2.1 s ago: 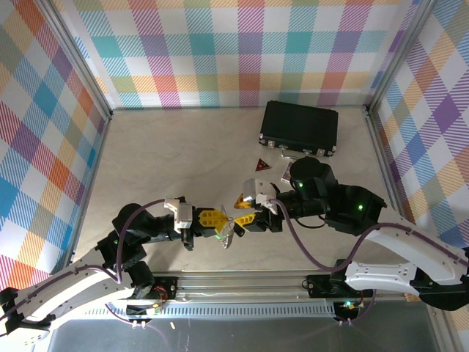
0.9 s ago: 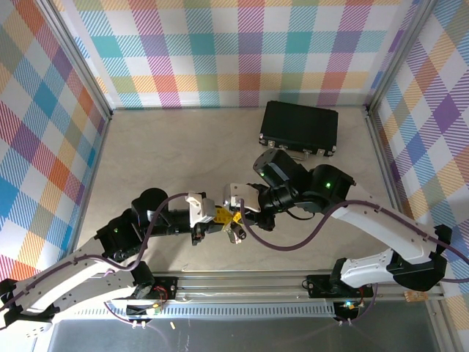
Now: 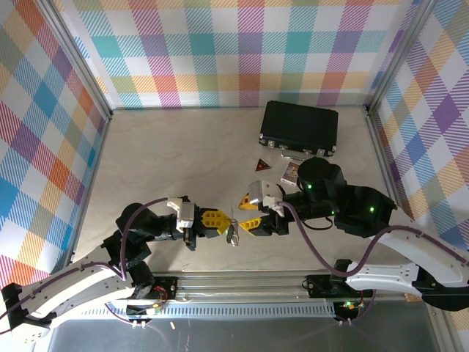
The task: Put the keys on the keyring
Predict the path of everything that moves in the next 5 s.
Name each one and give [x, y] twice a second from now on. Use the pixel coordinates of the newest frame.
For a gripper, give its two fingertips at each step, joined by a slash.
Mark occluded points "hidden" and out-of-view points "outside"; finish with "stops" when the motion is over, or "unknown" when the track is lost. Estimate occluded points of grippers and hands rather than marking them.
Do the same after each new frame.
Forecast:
key with black tag: [230, 232] [228, 232] [226, 232] [224, 232] [225, 232] [226, 232] [227, 232] [228, 232] [224, 231] [224, 228] [229, 221]
key with green tag: [234, 240] [232, 245] [229, 250] [226, 254] [230, 253] [234, 252] [239, 248] [245, 240] [233, 242] [224, 240] [227, 237]
key with yellow tag: [224, 227] [224, 226] [224, 226] [224, 225] [223, 226] [223, 227] [226, 227] [237, 226] [235, 226] [225, 225] [223, 217]
robot's left gripper: [230, 220]/[230, 221] [230, 220]/[230, 221] [229, 220]/[229, 221] [229, 218]/[229, 220] [227, 221]/[227, 222] [230, 220]/[230, 221] [229, 220]/[229, 221] [229, 220]/[229, 221] [229, 217]/[229, 219] [226, 219]/[227, 219] [227, 211]/[227, 211]
robot's right gripper: [240, 224]/[240, 209] [232, 223]/[231, 212] [231, 221]/[231, 219] [231, 220]/[231, 220] [232, 224]/[232, 221] [236, 229]/[235, 216] [238, 227]/[238, 209] [231, 222]/[231, 218] [231, 220]/[231, 219] [231, 223]/[231, 217] [239, 224]/[240, 201]

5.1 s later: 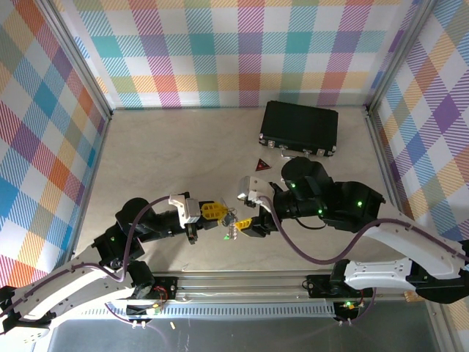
metal keyring plate with rings: [229, 221] [232, 230] [234, 227] [230, 228] [234, 231] [233, 231] [232, 231] [234, 230] [232, 230] [230, 232] [228, 227]
key with black tag: [229, 220] [226, 226] [226, 227] [225, 226] [225, 230] [226, 233] [224, 233] [224, 232] stops
key with green tag: [227, 237] [234, 251] [239, 246] [234, 244] [242, 248] [246, 246] [234, 249] [241, 247] [240, 251] [234, 250] [230, 242]
key with yellow tag: [222, 215] [224, 222] [224, 221] [230, 218] [221, 225] [218, 227] [228, 227] [231, 226] [224, 224] [221, 226] [224, 223]
robot's left gripper: [227, 210]/[227, 211] [228, 216]/[229, 217] [227, 215]/[228, 216] [230, 214]/[230, 215] [224, 218]/[224, 219] [225, 221]/[225, 222] [225, 222]/[225, 223] [227, 214]/[228, 219] [228, 217]/[228, 218] [226, 218]/[226, 219] [230, 216]/[230, 217]
robot's right gripper: [236, 224]/[239, 200] [233, 218]/[233, 208] [233, 216]/[233, 215] [235, 217]/[235, 217] [238, 227]/[238, 217] [234, 228]/[233, 212] [228, 223]/[228, 222] [229, 220]/[229, 219] stops

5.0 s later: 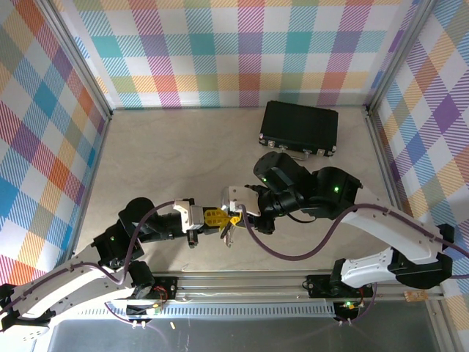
key with green tag: [230, 242] [234, 254] [226, 258] [225, 257] [225, 256] [224, 253] [223, 248] [226, 246] [237, 256] [226, 264] [218, 256]

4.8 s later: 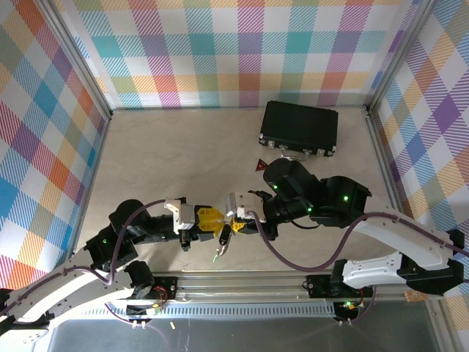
metal keyring plate with rings: [224, 233] [226, 233] [229, 233] [232, 233] [234, 232] [231, 231] [227, 231] [225, 234] [224, 226] [228, 217] [229, 214]
key with black tag: [225, 234] [228, 235] [229, 235] [229, 234] [229, 232] [228, 233] [227, 235] [225, 234] [227, 222] [230, 212] [232, 206]
key with green tag: [216, 256] [222, 256] [231, 255] [238, 252] [240, 249] [230, 246] [224, 245] [224, 255] [227, 245] [233, 235] [225, 227]
key with yellow tag: [219, 229] [222, 227] [223, 226] [223, 227] [222, 227] [222, 228] [222, 228] [217, 228] [217, 219] [226, 225] [221, 214]
robot's left gripper: [225, 216]/[226, 223] [228, 217]/[229, 224] [228, 222]/[228, 223] [227, 223]/[227, 224] [228, 220]/[228, 221] [228, 218]/[228, 224] [228, 224]/[228, 224] [223, 223]/[223, 223] [223, 213]/[223, 214] [225, 202]/[225, 203] [223, 203]/[223, 204]
robot's right gripper: [233, 226]/[233, 226] [235, 228]/[235, 227] [235, 228]/[234, 228] [235, 227]/[235, 226] [234, 227]/[233, 221] [232, 224]/[232, 224] [233, 226]/[233, 226] [234, 232]/[232, 222] [240, 232]/[241, 208] [227, 221]/[234, 202] [228, 212]/[232, 203]

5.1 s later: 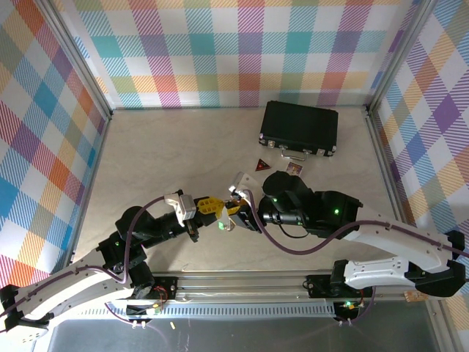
metal keyring plate with rings: [229, 213] [230, 218] [229, 221] [228, 228] [229, 236] [230, 237] [231, 235] [232, 234] [227, 235] [226, 238] [225, 239]
key with black tag: [232, 205] [234, 205] [233, 212] [231, 223] [230, 235] [230, 239] [230, 239] [230, 240] [229, 240] stops
key with green tag: [222, 226] [222, 240] [225, 240] [227, 245] [230, 254] [234, 255] [236, 256] [237, 257] [227, 261] [226, 255] [224, 258]
key with yellow tag: [220, 210] [218, 212] [218, 216] [219, 223] [220, 231] [220, 233] [222, 233] [224, 232] [224, 232] [217, 234] [217, 235]
robot's left gripper: [223, 203]/[223, 204] [222, 205]/[222, 206] [222, 208]/[222, 209] [223, 215]/[223, 216] [227, 225]/[227, 226] [227, 227]/[227, 228] [226, 223]/[226, 226] [229, 224]/[229, 230] [230, 229]/[230, 230] [224, 228]/[224, 229] [225, 229]/[225, 229]
robot's right gripper: [229, 211]/[232, 204] [235, 208]/[237, 204] [238, 209]/[241, 203] [238, 224]/[246, 201] [237, 229]/[238, 218] [232, 231]/[232, 224] [231, 226]/[231, 226] [234, 230]/[234, 230] [234, 231]/[234, 230] [234, 234]/[233, 227] [234, 235]/[233, 227]

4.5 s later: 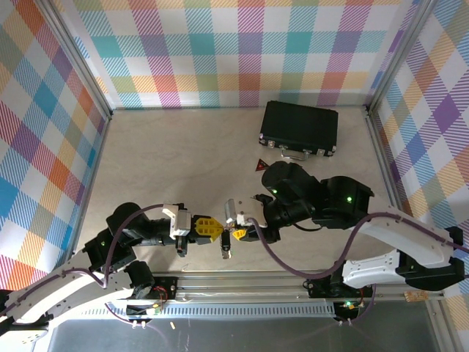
key with green tag: [226, 255] [224, 258] [222, 261] [219, 264] [225, 260] [232, 257] [233, 258] [231, 255] [228, 255] [225, 259] [223, 263]
robot's right gripper: [234, 234]/[233, 227] [234, 235]/[233, 227] [232, 231]/[232, 229] [233, 231]/[233, 230] [234, 232]/[233, 220] [229, 239]/[227, 227] [226, 229]/[226, 229] [231, 228]/[231, 228] stops

